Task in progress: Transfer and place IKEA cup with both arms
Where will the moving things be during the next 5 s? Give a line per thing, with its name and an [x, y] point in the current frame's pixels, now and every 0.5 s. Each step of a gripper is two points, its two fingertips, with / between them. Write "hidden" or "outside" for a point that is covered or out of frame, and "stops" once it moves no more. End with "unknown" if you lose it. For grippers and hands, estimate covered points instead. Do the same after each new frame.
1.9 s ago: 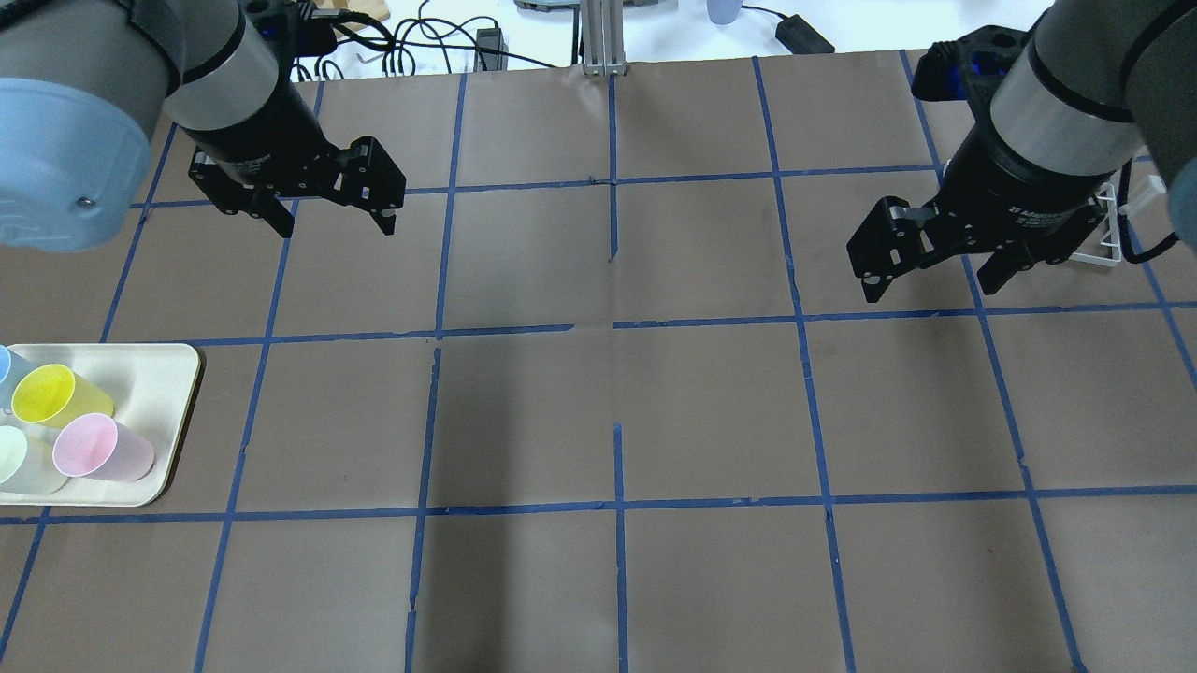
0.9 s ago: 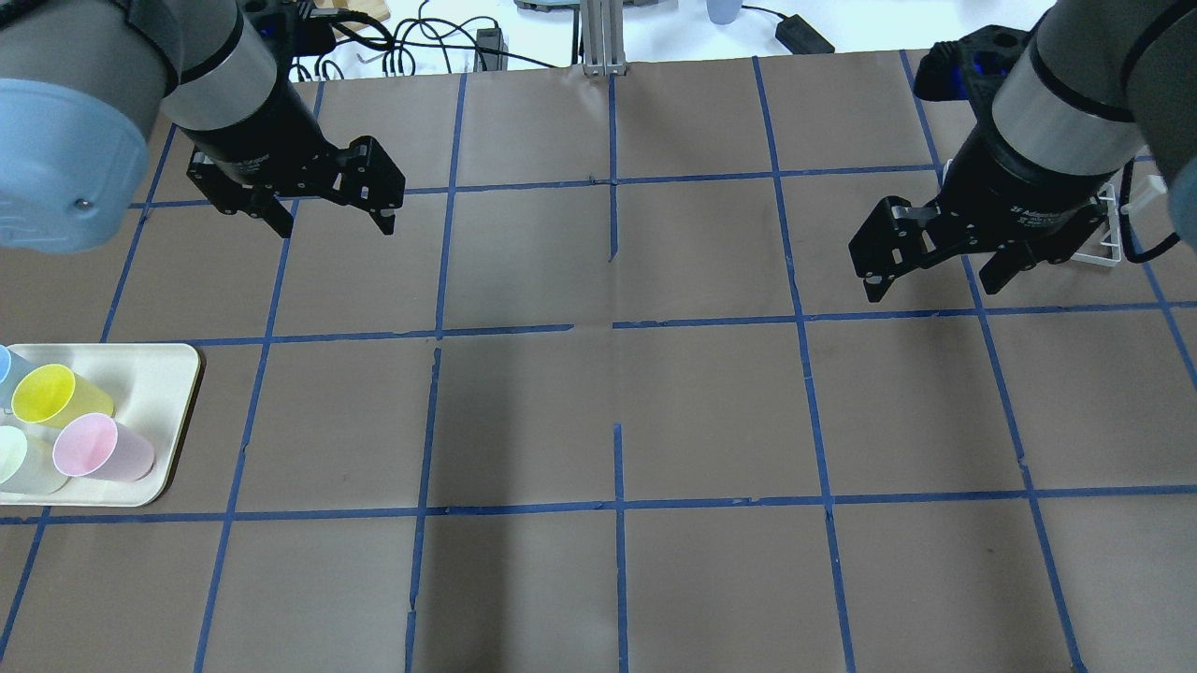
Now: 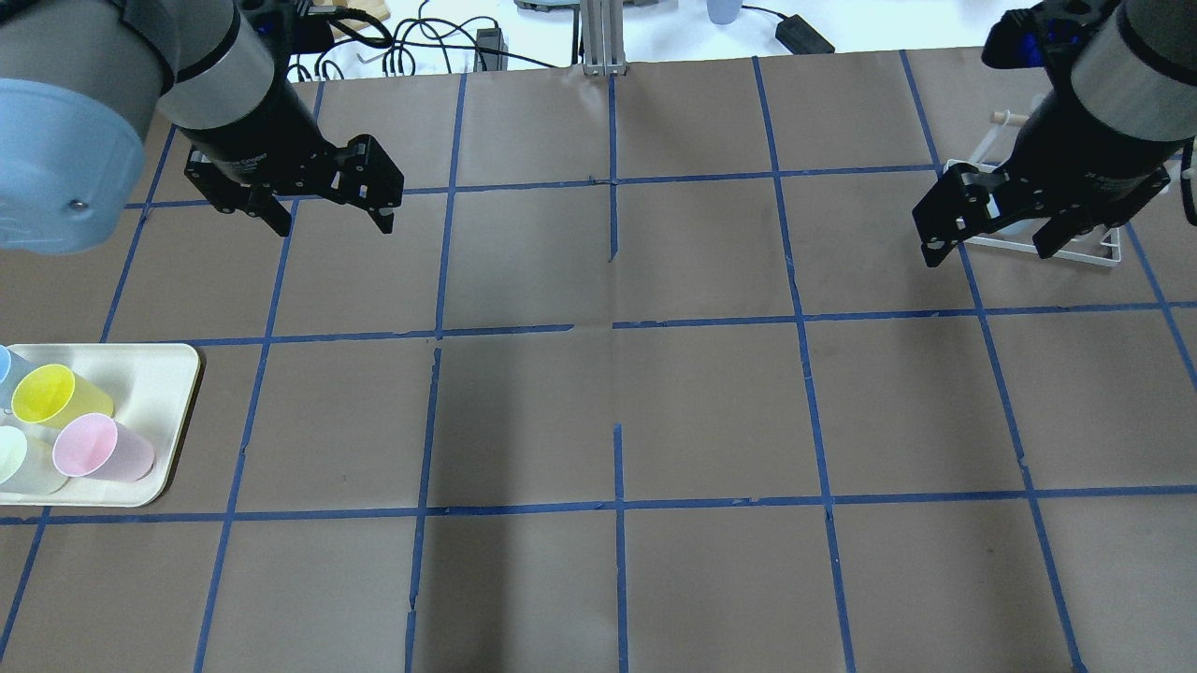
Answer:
robot's right gripper: [927, 256]/[1030, 249] [991, 228]/[1080, 204] [1021, 208]/[1091, 169] [1042, 177]/[1101, 138] [1045, 179]/[1096, 140] [1039, 184]/[1087, 145] [1028, 189]/[1074, 150] [1020, 189]/[1062, 149] [1018, 196]/[1058, 154] stops

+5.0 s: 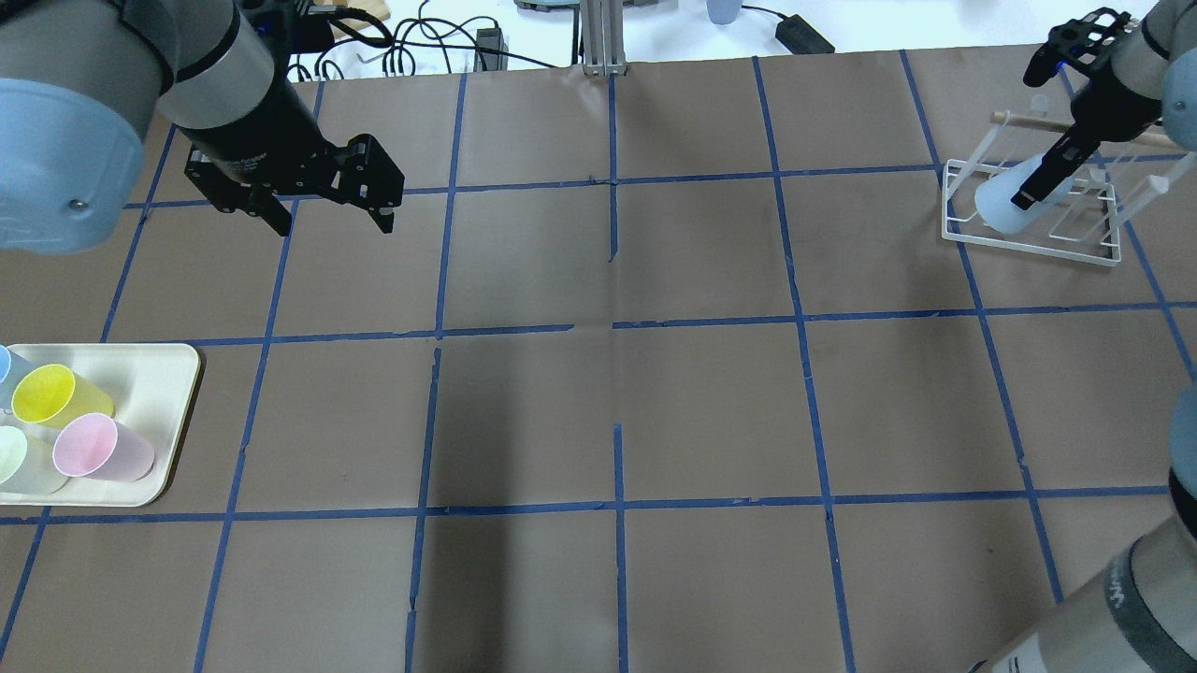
light blue cup: [1019, 196] [1018, 196] [1026, 194] [1037, 190] [1075, 166] [1005, 146] [886, 128] [767, 110] [719, 136] [676, 161] [656, 169]
robot's left gripper: [292, 228]/[385, 224] [293, 227]/[385, 224] [293, 227]/[385, 224] [292, 228]/[385, 224] [294, 228]/[386, 224] [317, 250]/[401, 230] [368, 272]/[434, 233] [441, 285]/[483, 227] [501, 233]/[514, 152] [570, 203]/[583, 122] [607, 208]/[626, 130]
robot's right gripper: [1020, 200]/[1058, 159] [1020, 203]/[1056, 165] [1026, 202]/[1053, 173] [1044, 196]/[1071, 166] [1084, 170]/[1112, 140] [1067, 157]/[1095, 126] [880, 146]/[899, 134] [776, 104]/[785, 123] [746, 133]/[748, 162] [699, 159]/[702, 190] [673, 170]/[678, 205]

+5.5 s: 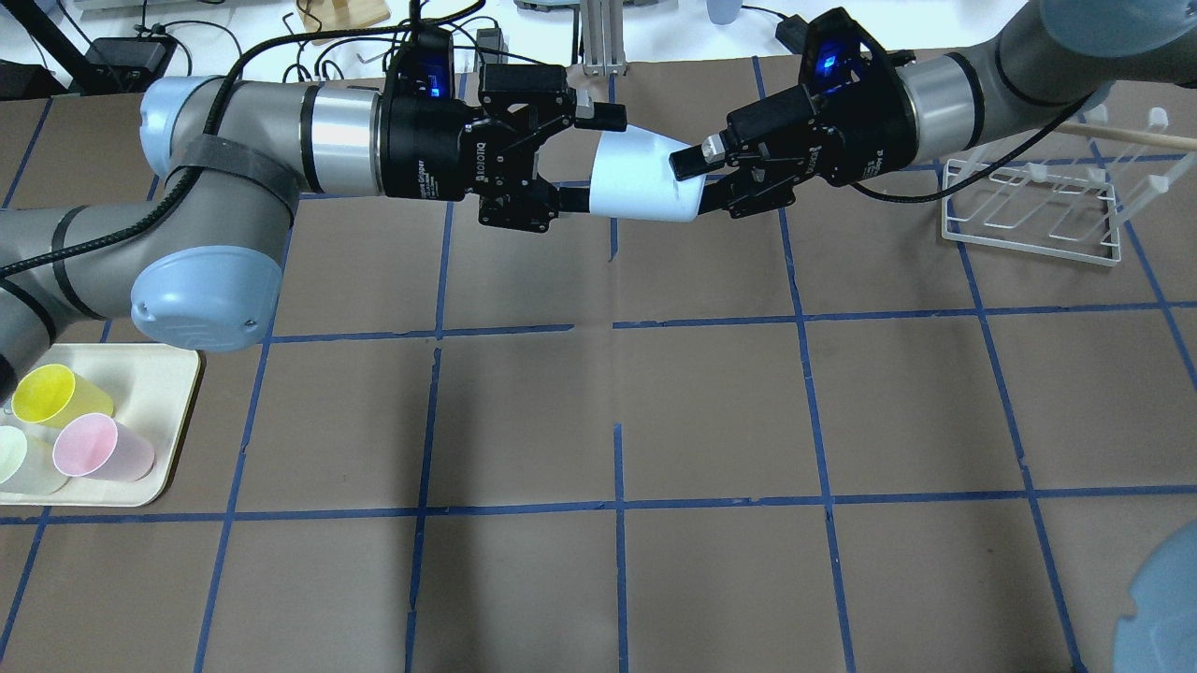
light blue cup: [645, 174] [645, 174] [645, 174] [645, 176] [636, 182] [603, 190] [569, 199] [503, 216] [382, 247] [268, 280] [180, 314]
robot's left gripper: [607, 199]/[627, 123] [608, 192]/[628, 119] [628, 167]/[634, 147] [629, 160]/[632, 152] [626, 162]/[628, 156] [616, 161]/[617, 157] [586, 159]/[588, 157] [515, 185]/[517, 183] [408, 226]/[411, 225] [262, 262]/[265, 263] [123, 297]/[126, 298]
robot's right gripper: [671, 172]/[675, 207] [670, 171]/[675, 207] [671, 172]/[676, 208] [670, 172]/[675, 208] [671, 170]/[675, 208] [688, 146]/[693, 206] [744, 118]/[750, 186] [805, 135]/[828, 200] [855, 176]/[916, 220] [881, 208]/[980, 226] [895, 244]/[1008, 257]

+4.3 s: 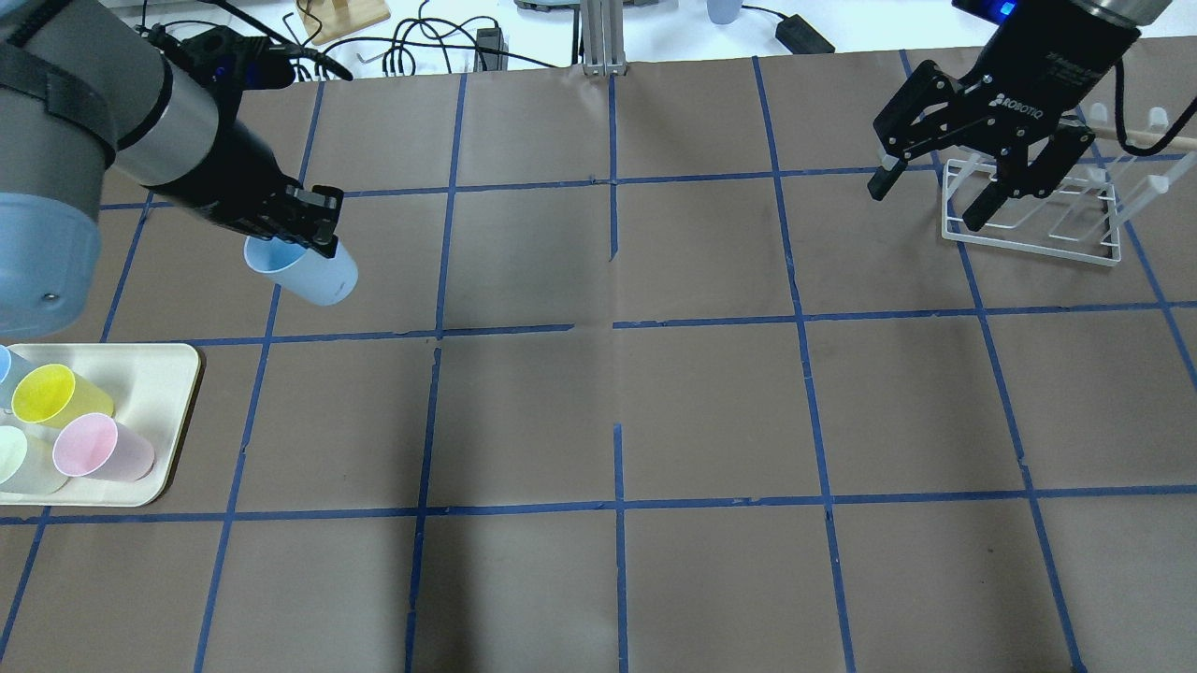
light blue cup: [301, 267] [213, 301] [125, 336] [113, 366] [123, 380] [130, 387] stops
robot's left gripper: [327, 247]/[330, 247] [153, 287]/[156, 288] [115, 320]/[118, 320] [129, 353]/[132, 353] [140, 369]/[142, 369] [128, 370]/[142, 372] [78, 343]/[146, 352] [101, 294]/[176, 308] [171, 259]/[257, 272] [268, 252]/[362, 259] [294, 239]/[391, 245]
robot's right gripper: [874, 197]/[961, 225] [894, 225]/[1004, 237] [890, 287]/[1000, 299] [864, 305]/[972, 314] [852, 310]/[959, 316] [858, 300]/[966, 306] [861, 291]/[971, 297] stops

